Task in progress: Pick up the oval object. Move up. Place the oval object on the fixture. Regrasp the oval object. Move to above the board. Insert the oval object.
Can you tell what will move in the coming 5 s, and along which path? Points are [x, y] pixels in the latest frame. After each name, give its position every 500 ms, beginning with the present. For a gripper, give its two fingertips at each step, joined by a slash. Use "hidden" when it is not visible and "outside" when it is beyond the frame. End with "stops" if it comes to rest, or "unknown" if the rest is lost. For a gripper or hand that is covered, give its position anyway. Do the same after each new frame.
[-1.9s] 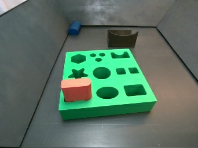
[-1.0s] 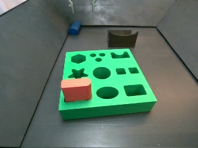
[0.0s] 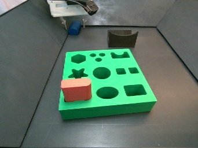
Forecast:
blue oval peg: [75, 28] [77, 28] [79, 28] [80, 28] [80, 28] [80, 27] [80, 20] [79, 12] [79, 5] [79, 2] [83, 0]
gripper: [83, 27]/[68, 29] [89, 29]/[74, 31] [90, 32]/[75, 33] [84, 32]/[78, 32] [84, 32]/[77, 33] [84, 31]/[78, 32] [84, 23]/[77, 24] [84, 17]/[76, 17] [83, 5]/[75, 6] outside [90, 1]/[81, 1]

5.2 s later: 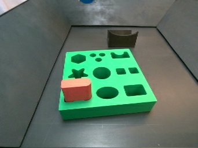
blue oval peg: [86, 0] [96, 0] [105, 0] [115, 1] [121, 4] [123, 14] [123, 28] [123, 32] stops
gripper: [93, 2]/[84, 2] [102, 4]/[93, 4] [112, 4]/[103, 5] [121, 4]/[111, 5] [130, 4]/[121, 4] [129, 17]/[120, 17] [127, 34]/[119, 34] [134, 35]/[115, 34] [137, 22]/[117, 21] [141, 8]/[119, 7] [142, 1]/outside

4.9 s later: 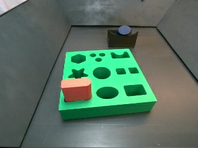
blue oval peg: [123, 33] [123, 33] [123, 33] [123, 33] [123, 33] [123, 33] [123, 33] [122, 33] [122, 33] [122, 32] [121, 25]
gripper: [143, 1]/outside [141, 2]/outside [140, 1]/outside outside outside outside [134, 8]/[114, 7] [131, 22]/[112, 21] [130, 32]/[112, 32] [130, 33]/[113, 33] [126, 26]/[118, 26]

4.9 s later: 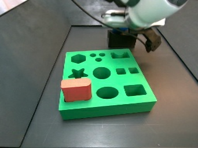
blue oval peg: [121, 28] [121, 13] [120, 0] hidden hidden hidden hidden hidden hidden [100, 7] [105, 25]
gripper: [126, 29]/[118, 29] [126, 15]/[117, 15] outside outside outside outside outside outside outside outside [117, 14]/[96, 13]

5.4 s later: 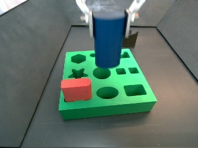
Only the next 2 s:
blue oval peg: [109, 40] [111, 57] [111, 70] [107, 78] [102, 86]
green shape board: [105, 80] [105, 80] [105, 80] [104, 82] [102, 84]
red rounded block: [77, 90] [77, 90] [77, 90] [74, 91] [71, 92]
gripper: [119, 36]/[100, 37] [121, 54]/[102, 55] [120, 66]/[103, 69] [115, 73]/[99, 76] [110, 83]/[94, 85]

